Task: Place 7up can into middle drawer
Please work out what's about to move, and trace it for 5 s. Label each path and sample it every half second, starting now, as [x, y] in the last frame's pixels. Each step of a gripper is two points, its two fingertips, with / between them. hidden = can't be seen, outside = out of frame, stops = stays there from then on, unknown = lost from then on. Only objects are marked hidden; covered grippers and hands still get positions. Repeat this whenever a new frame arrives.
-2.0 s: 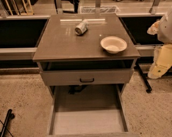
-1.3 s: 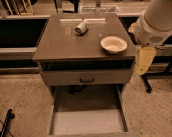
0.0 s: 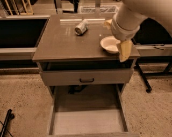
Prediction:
robot gripper with yellow fingers: [103, 25]/[121, 62] [91, 14]/[113, 45] [86, 11]/[110, 39] [84, 11]/[109, 36] [82, 11]/[107, 33] [80, 12]/[105, 30] [76, 16]/[101, 31] [74, 19]/[98, 33] [73, 22]/[95, 34] [76, 25]/[88, 32] [78, 25]/[89, 32]

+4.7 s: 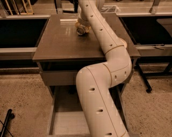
silver 7up can: [83, 28] [84, 28] [86, 27] [88, 27] [84, 27] [78, 28] [80, 38] [86, 50] [92, 59] [99, 66] [104, 73]
robot gripper with yellow fingers: [76, 25]/[88, 32] [79, 25]/[89, 32] [81, 24]/[91, 33] [82, 24]/[91, 34] [78, 23]/[87, 34] [72, 25]/[83, 35] [74, 35]/[85, 45] [79, 48]/[90, 56] [86, 57]/[98, 65] [92, 63]/[105, 72] [97, 70]/[110, 80]

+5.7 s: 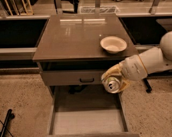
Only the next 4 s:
silver 7up can: [111, 83] [112, 88] [113, 94] [111, 99] [110, 103] [106, 108] [101, 109] [98, 110] [97, 111]
robot gripper with yellow fingers: [103, 78]/[116, 92] [104, 84]/[116, 97] [105, 89]/[117, 103] [105, 94]/[114, 107] [105, 98]/[111, 111] [103, 102]/[106, 115] [98, 104]/[100, 116] [96, 104]/[97, 116] [94, 104]/[96, 116]

